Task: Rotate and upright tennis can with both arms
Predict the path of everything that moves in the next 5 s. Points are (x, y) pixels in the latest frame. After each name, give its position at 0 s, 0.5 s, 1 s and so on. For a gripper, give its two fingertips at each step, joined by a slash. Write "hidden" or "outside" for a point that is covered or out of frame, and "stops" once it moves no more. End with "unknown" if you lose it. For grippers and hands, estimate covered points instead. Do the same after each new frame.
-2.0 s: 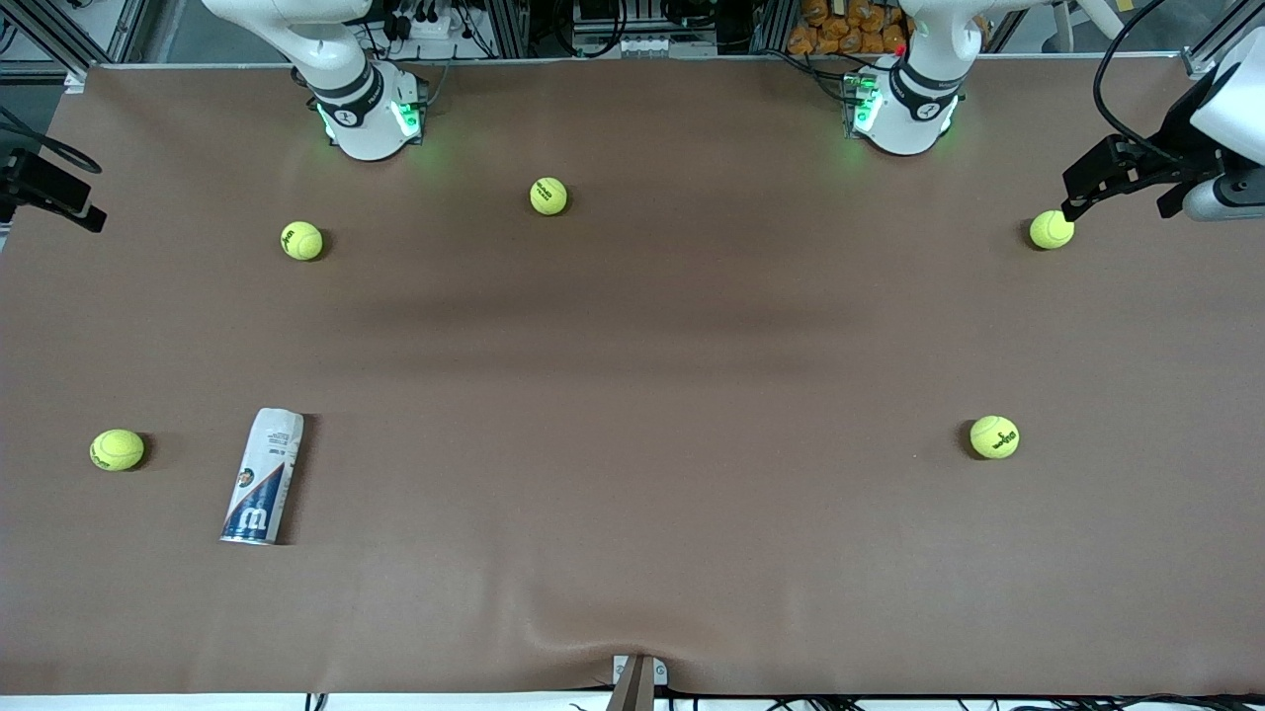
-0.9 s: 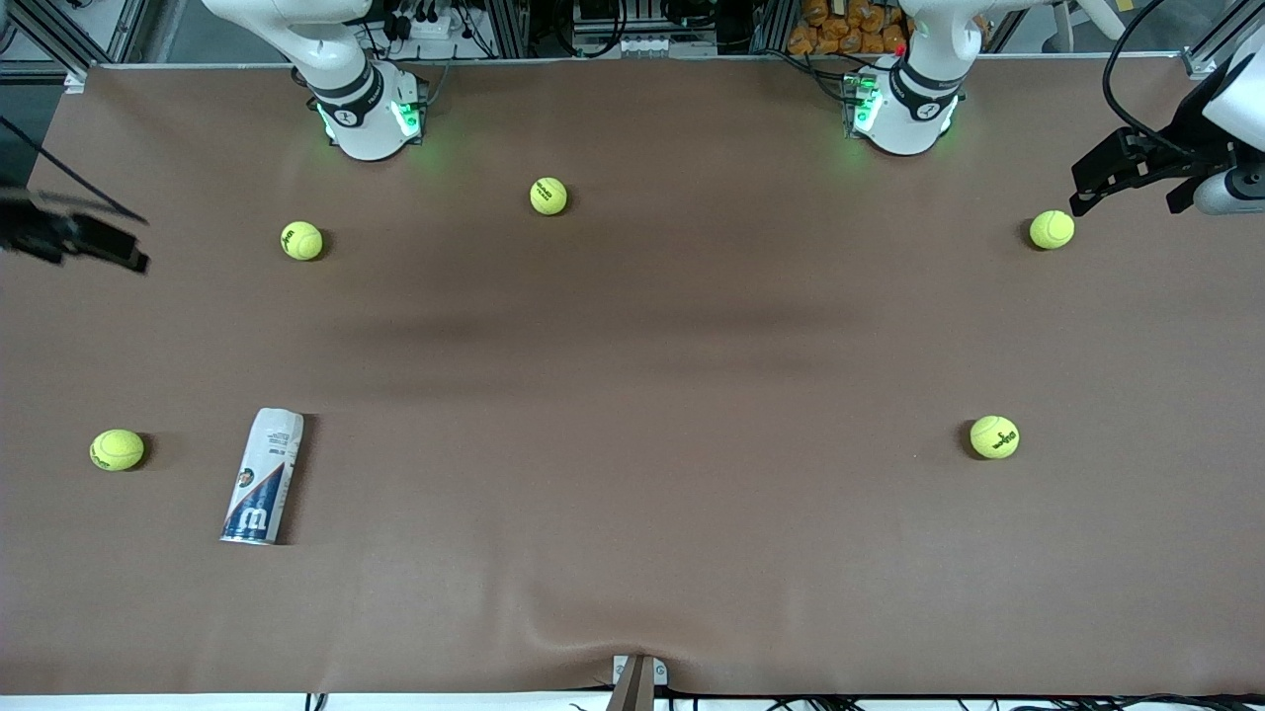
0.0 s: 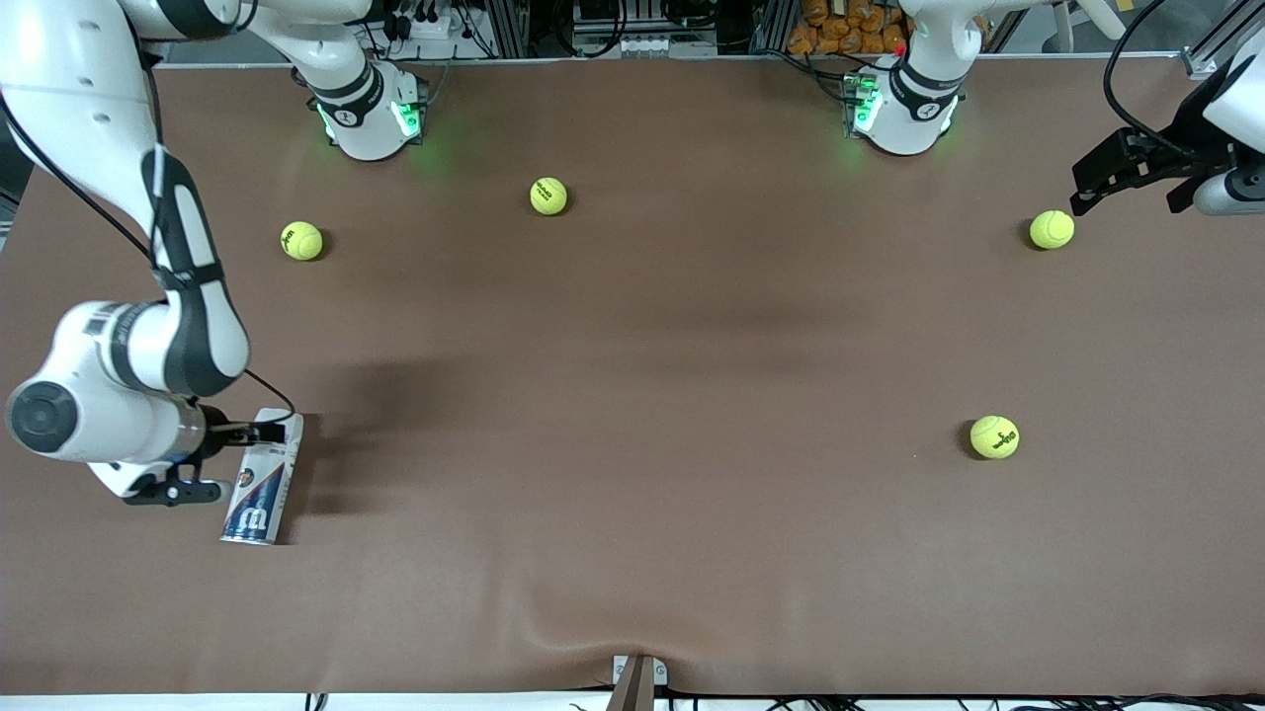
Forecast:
white and blue tennis ball can: (263, 476) (263, 476) (257, 476) (320, 482) (387, 487) (492, 467) (576, 431) (629, 399) (638, 391) stops
robot's left gripper: (1078, 209)/(1167, 205) (1076, 206)/(1164, 202) (1075, 206)/(1164, 203) (1070, 206)/(1159, 203) (1071, 206)/(1159, 203) (1075, 207)/(1163, 203) (1076, 207)/(1164, 203) (1073, 207)/(1162, 204) (1070, 208)/(1158, 205) (998, 217)/(1072, 221) (899, 258)/(951, 262)
robot's right gripper: (219, 438)/(275, 436) (238, 461)/(292, 457) (239, 469)/(290, 467) (246, 479)/(289, 472) (320, 500)/(358, 472) (471, 487)/(487, 440) (590, 451)/(590, 406) (626, 425)/(620, 385) (630, 415)/(630, 371) (631, 420)/(631, 374) (631, 401)/(638, 349)

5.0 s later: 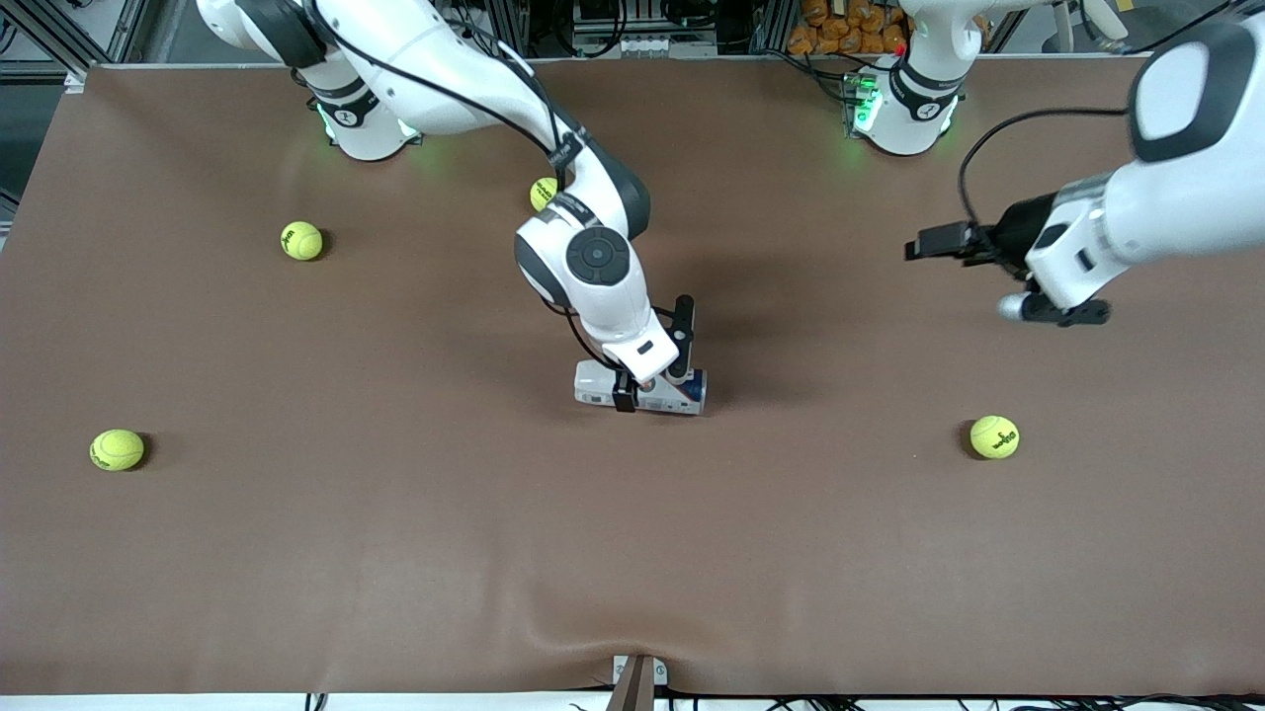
white and blue tennis ball can: (640, 387) (642, 378) (642, 364) (642, 365) (642, 366) (641, 368) (627, 375) (614, 381) (610, 360) (612, 332) (632, 319)
robot's left gripper: (904, 255)/(957, 260) (818, 287)/(860, 285) (764, 334)/(792, 334) (718, 334)/(736, 338) (711, 354)/(726, 356) (683, 365)/(693, 365) (678, 377)/(679, 377) (656, 390)/(656, 390) (644, 368)/(645, 367) (610, 330)/(612, 329) (616, 300)/(618, 299)
robot's right gripper: (631, 402)/(638, 351) (516, 437)/(553, 387) (233, 463)/(297, 431) (89, 335)/(161, 324) (69, 252)/(142, 257) (50, 228)/(129, 234) (43, 224)/(124, 232) (39, 224)/(120, 232) (33, 235)/(114, 242) stops

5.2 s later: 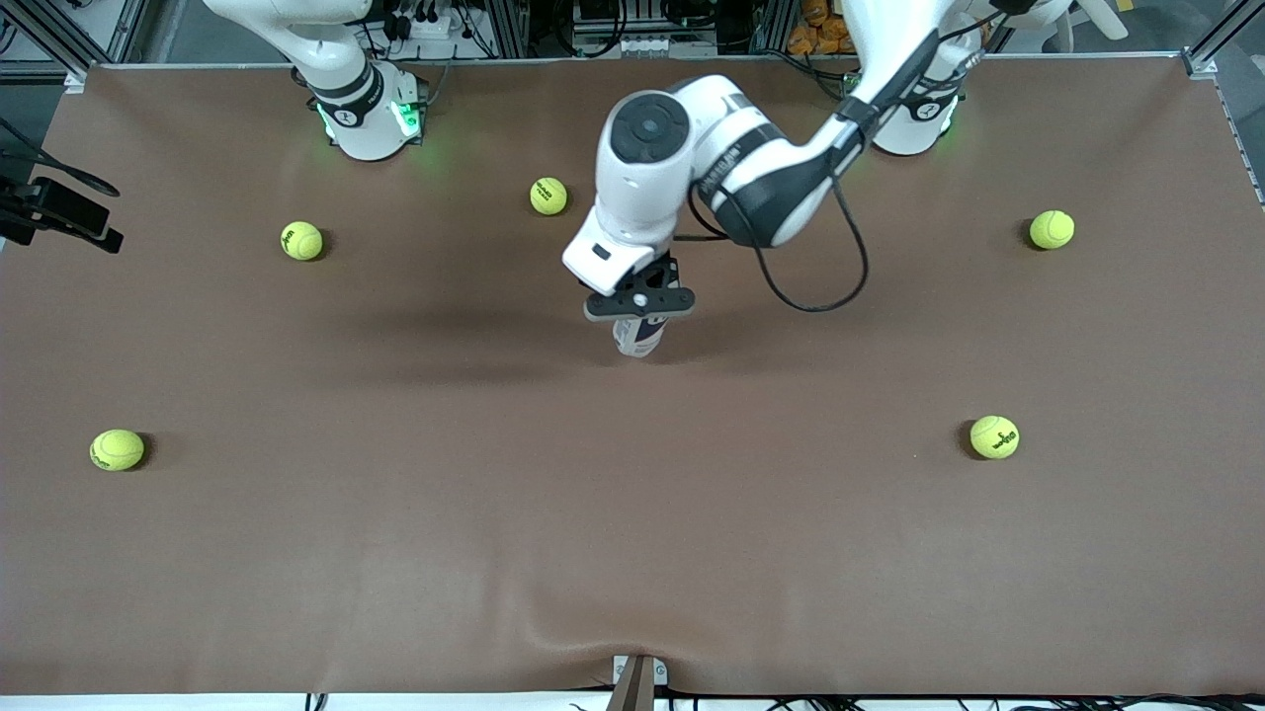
robot's left gripper: (621, 299)/(623, 299) (631, 310)/(634, 310) (628, 315)/(643, 313) (624, 315)/(647, 313) (623, 314)/(645, 313) (614, 310)/(643, 310) (580, 296)/(641, 300) (668, 291)/(741, 283) (850, 285)/(931, 266) (973, 281)/(1044, 263) (972, 290)/(1046, 282)

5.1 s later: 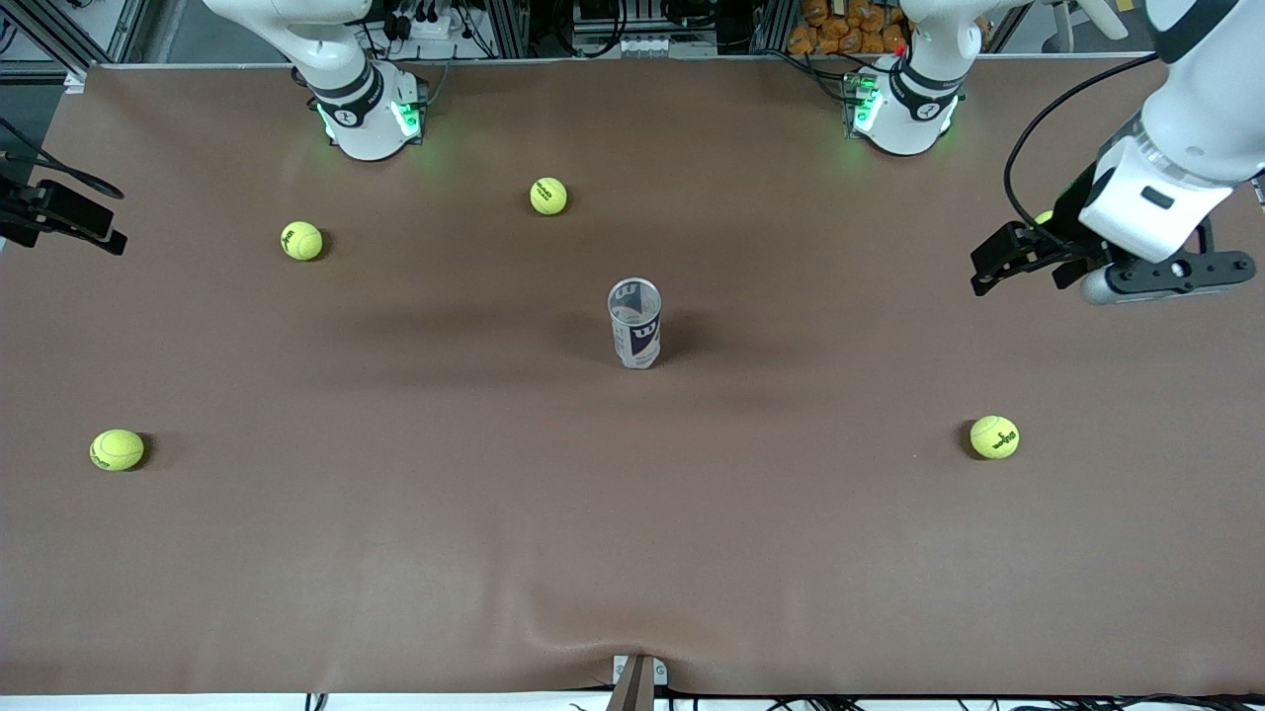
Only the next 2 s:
robot's left gripper: (979, 289)/(1054, 282) (999, 289)/(1075, 282) (1006, 280)/(1084, 271) (1057, 261)/(1140, 256) (1042, 239)/(1123, 234)

